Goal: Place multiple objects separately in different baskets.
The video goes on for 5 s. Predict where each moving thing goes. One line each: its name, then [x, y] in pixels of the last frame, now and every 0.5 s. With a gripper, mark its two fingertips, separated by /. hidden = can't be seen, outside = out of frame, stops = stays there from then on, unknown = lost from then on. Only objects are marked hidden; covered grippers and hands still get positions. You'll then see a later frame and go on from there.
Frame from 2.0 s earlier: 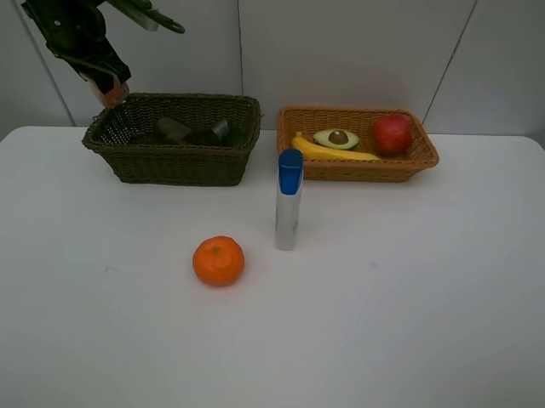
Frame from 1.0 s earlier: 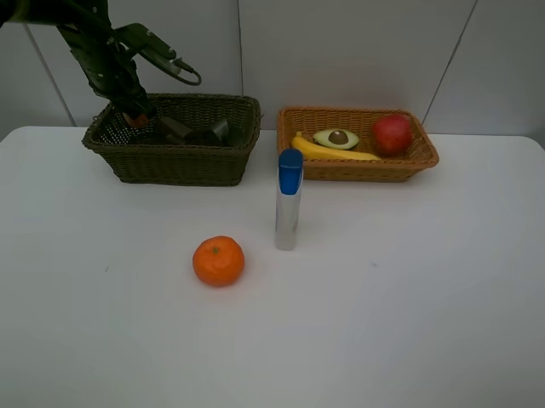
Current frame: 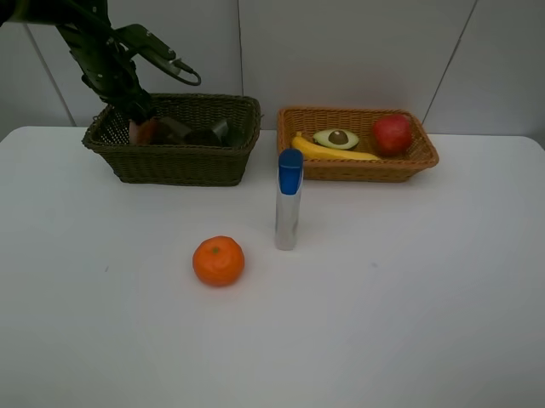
pink bottle with white cap: [142, 128] [152, 124] [158, 122] stops
black robot gripper: [140, 123]/[130, 106] [136, 125]/[128, 107] [132, 122]/[124, 105] [142, 118]/[129, 101] [176, 127]/[155, 106] [207, 180]/[184, 152] [227, 236]/[207, 207] [235, 266]/[212, 237] [234, 269]/[213, 241] [231, 284]/[211, 252] [229, 287]/[208, 255]

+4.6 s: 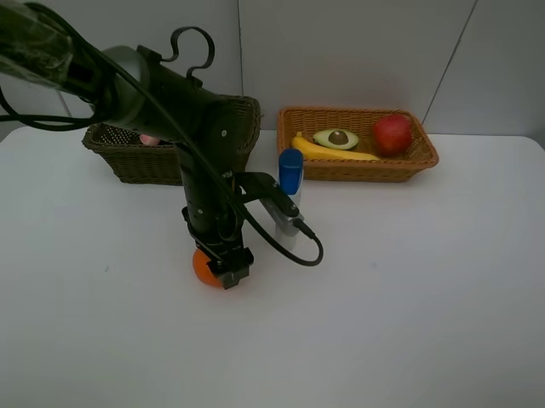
orange: [219, 262] [217, 264] [215, 265] [206, 260] [202, 238] [224, 170] [263, 80] [319, 32] [342, 51] [338, 89] [336, 93]
black robot gripper: [231, 286]/[210, 254] [229, 288]/[208, 255] [227, 289]/[206, 256] [219, 283]/[198, 250] [216, 261]/[192, 229] [241, 194]/[211, 164] [281, 103]/[250, 76] [333, 52]/[310, 28] [353, 71]/[334, 46] [348, 113]/[332, 85] [346, 117]/[329, 89]

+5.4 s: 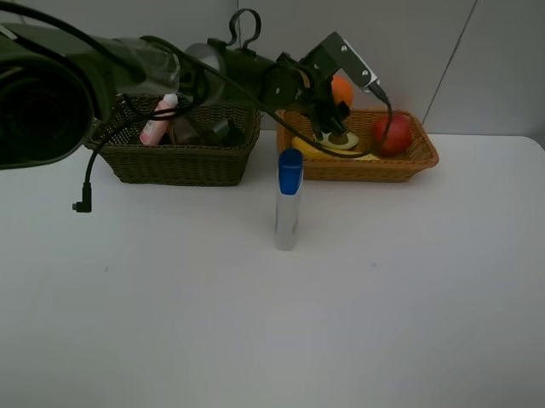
orange: [335, 92] [319, 108] [317, 113] [316, 119] [316, 121] [314, 126] stops
avocado half: [336, 139] [336, 139] [336, 139] [336, 139] [339, 139] [347, 139] stops
black robot gripper: [345, 115]/[328, 88] [331, 127]/[312, 103] [330, 130]/[310, 107] [329, 135]/[308, 112] [331, 130]/[309, 106] [334, 116]/[311, 94] [333, 102]/[306, 81] [322, 118]/[283, 100] [315, 147]/[267, 130] [311, 178]/[262, 157] [305, 193]/[262, 173]

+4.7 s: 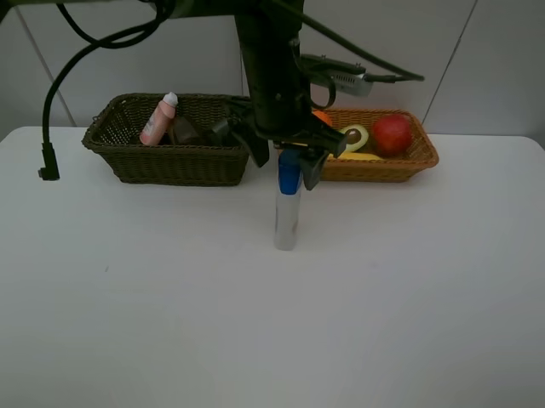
white shampoo bottle with blue cap: [289, 200] [286, 199] [283, 199] [282, 199] [282, 197] [281, 171] [256, 120] [195, 78] [136, 67] [117, 87] [124, 117]
black robot gripper: [310, 189]/[261, 167] [302, 195]/[263, 177] [293, 202]/[266, 188] [291, 203]/[267, 190] [292, 201]/[267, 189] [291, 175]/[264, 161] [264, 118]/[235, 106] [200, 69]/[169, 60] [141, 60]/[110, 47] [124, 81]/[96, 67] [133, 111]/[109, 97]

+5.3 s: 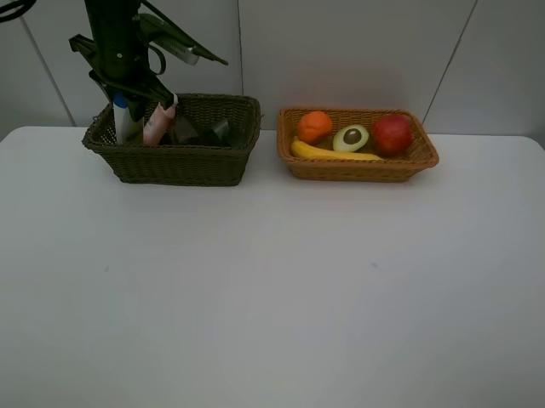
white shampoo bottle with blue cap: [128, 126] [132, 134] [135, 135] [140, 135] [146, 133] [156, 136] [165, 138] stops
black robot gripper: [137, 120]/[114, 106] [140, 131]/[118, 117] [143, 133]/[121, 118] [149, 134]/[125, 119] [160, 136]/[122, 116] [171, 125]/[131, 110] [181, 113]/[141, 103] [152, 117]/[103, 105] [96, 130]/[33, 113] [15, 196]/[0, 176] outside

